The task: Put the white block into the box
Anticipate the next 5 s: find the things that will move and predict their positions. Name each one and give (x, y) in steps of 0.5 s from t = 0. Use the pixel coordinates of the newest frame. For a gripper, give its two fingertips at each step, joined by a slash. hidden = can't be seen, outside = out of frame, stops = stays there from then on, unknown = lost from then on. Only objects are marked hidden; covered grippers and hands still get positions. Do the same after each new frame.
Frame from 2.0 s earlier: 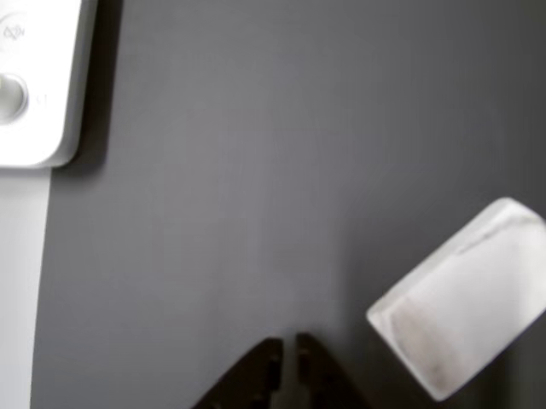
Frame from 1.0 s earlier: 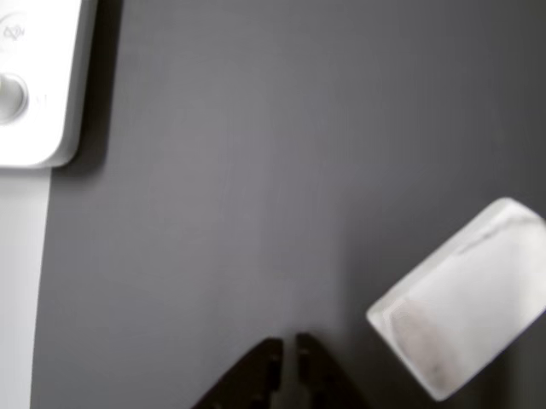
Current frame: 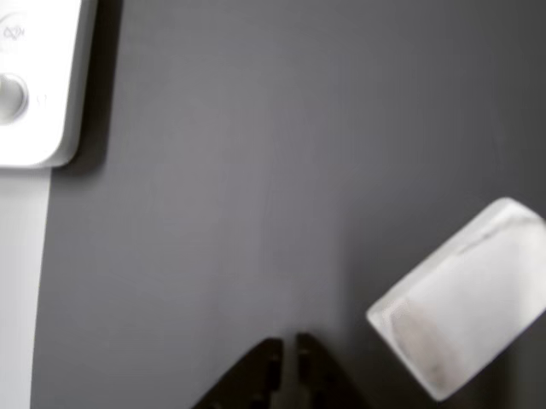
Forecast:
white block: (464, 297) (401, 276) (344, 255) (320, 248) (305, 274) (288, 240) (261, 236) (233, 232) (215, 235) (210, 249) (214, 260)
black gripper: (276, 340)/(302, 334) (276, 340)/(302, 335) (276, 341)/(303, 336) (276, 341)/(302, 337) (276, 341)/(302, 337) (267, 340)/(302, 336) (223, 338)/(301, 335) (180, 335)/(301, 334) (148, 335)/(301, 333) (134, 336)/(301, 333) (128, 337)/(301, 333)

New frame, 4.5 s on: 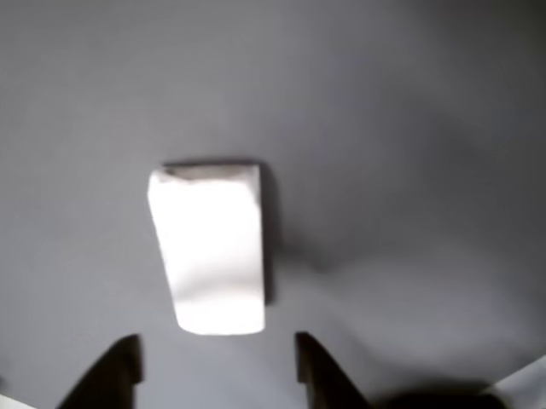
white block: (210, 249) (214, 260) (218, 271) (219, 285) (210, 309) (215, 324) (215, 332) (224, 336) (242, 335) (253, 334) (253, 334)
black gripper: (134, 336)/(301, 333) (128, 337)/(301, 333) (122, 338)/(301, 333) (118, 338)/(300, 333) (116, 339)/(300, 333) (111, 340)/(300, 333) (118, 338)/(300, 333) (128, 337)/(301, 333) (169, 334)/(307, 335) (193, 332)/(311, 336) (193, 332)/(311, 336)

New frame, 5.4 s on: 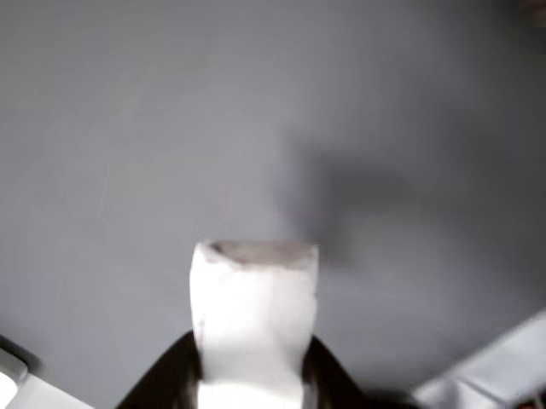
white block: (253, 335) (253, 335) (253, 335) (254, 334) (254, 334) (254, 334) (254, 333) (239, 320) (169, 278) (246, 248) hidden
black gripper: (193, 332)/(311, 337) (193, 332)/(311, 337) (193, 332)/(311, 337) (193, 332)/(311, 336) (194, 331)/(311, 336) (194, 331)/(311, 336) (194, 331)/(311, 336) (139, 335)/(300, 332) (68, 349)/(301, 332) (81, 345)/(300, 332) (149, 342)/(301, 333)

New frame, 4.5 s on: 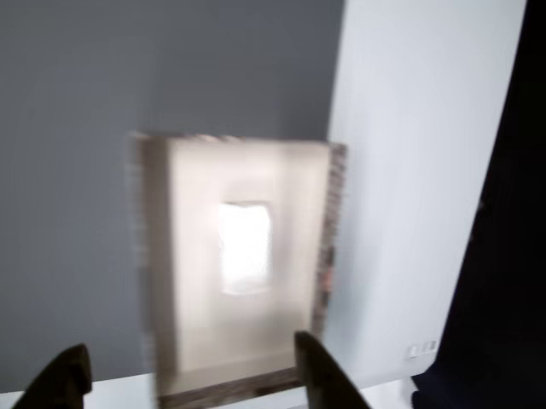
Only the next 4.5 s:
black gripper: (81, 345)/(300, 332) (149, 342)/(301, 333) (217, 339)/(302, 334) (276, 340)/(303, 335) stops

